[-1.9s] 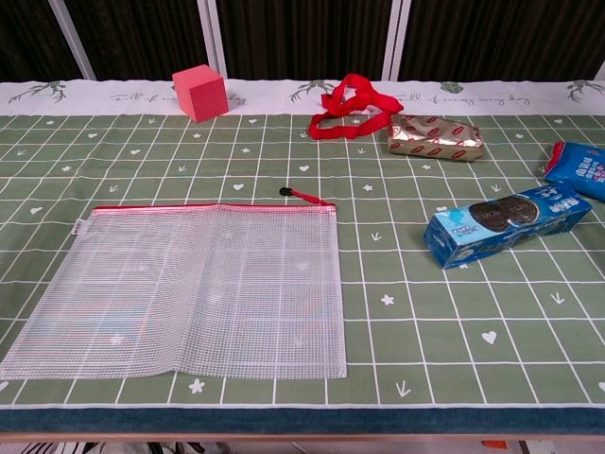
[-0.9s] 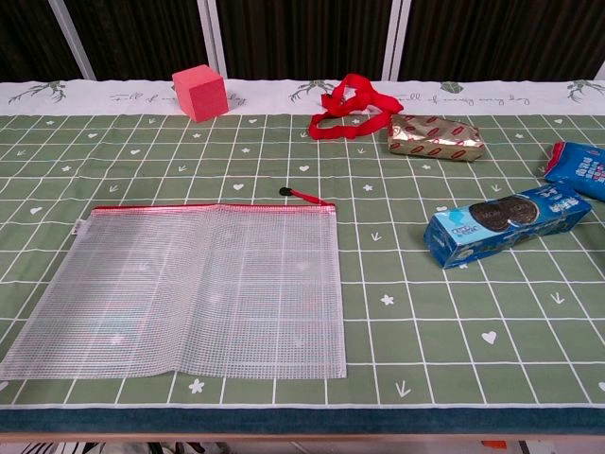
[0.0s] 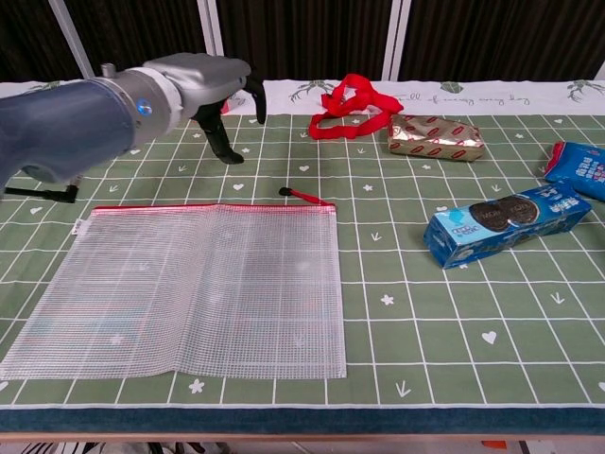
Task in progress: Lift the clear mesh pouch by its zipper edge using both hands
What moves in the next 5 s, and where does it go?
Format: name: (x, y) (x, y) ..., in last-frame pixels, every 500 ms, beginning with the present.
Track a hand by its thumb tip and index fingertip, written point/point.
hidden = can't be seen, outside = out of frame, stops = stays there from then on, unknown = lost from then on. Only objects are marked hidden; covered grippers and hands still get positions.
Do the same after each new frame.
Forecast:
clear mesh pouch with red zipper: (195, 293) (195, 293) (195, 293) (195, 293) (205, 283) (245, 257) (286, 230) (301, 221) stops
left robot hand: (242, 160)/(262, 122) (280, 188)/(293, 165) (296, 204)/(305, 189) (297, 208)/(304, 197) (319, 171)/(327, 160) (355, 113)/(364, 102) (383, 69)/(392, 58) (395, 55)/(405, 44) (398, 51)/(408, 39) stops
right robot hand: outside outside outside outside outside outside (481, 104)/(485, 78) (412, 110)/(423, 90) (382, 106)/(397, 93) (391, 96)/(400, 95) (396, 92)/(403, 95)

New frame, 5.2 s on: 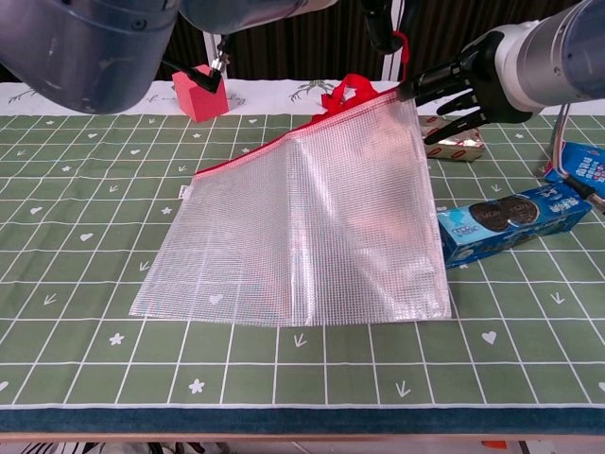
clear mesh pouch with red zipper: (305, 222) (306, 210) (325, 195) (357, 183) (383, 172) (379, 139) (373, 106) (367, 87) (366, 84) (386, 106) (376, 147)
left robot hand: (393, 48)/(404, 37) (380, 50)/(391, 38) (358, 56)/(371, 43) (340, 60)/(354, 45) (326, 58)/(339, 43) (284, 39)/(297, 25) (222, 18)/(239, 8) (155, 5)/(178, 1) (135, 5)/(161, 0) (147, 35)/(161, 0) (98, 74)/(81, 15)
right robot hand: (398, 92)/(405, 95) (393, 73)/(403, 78) (402, 50)/(411, 59) (413, 19)/(423, 30) (429, 1)/(440, 12) (464, 0)/(473, 4) (491, 0)/(500, 0) (499, 0)/(509, 0) (501, 0)/(510, 0) (488, 12)/(507, 8) (536, 67)/(559, 44)

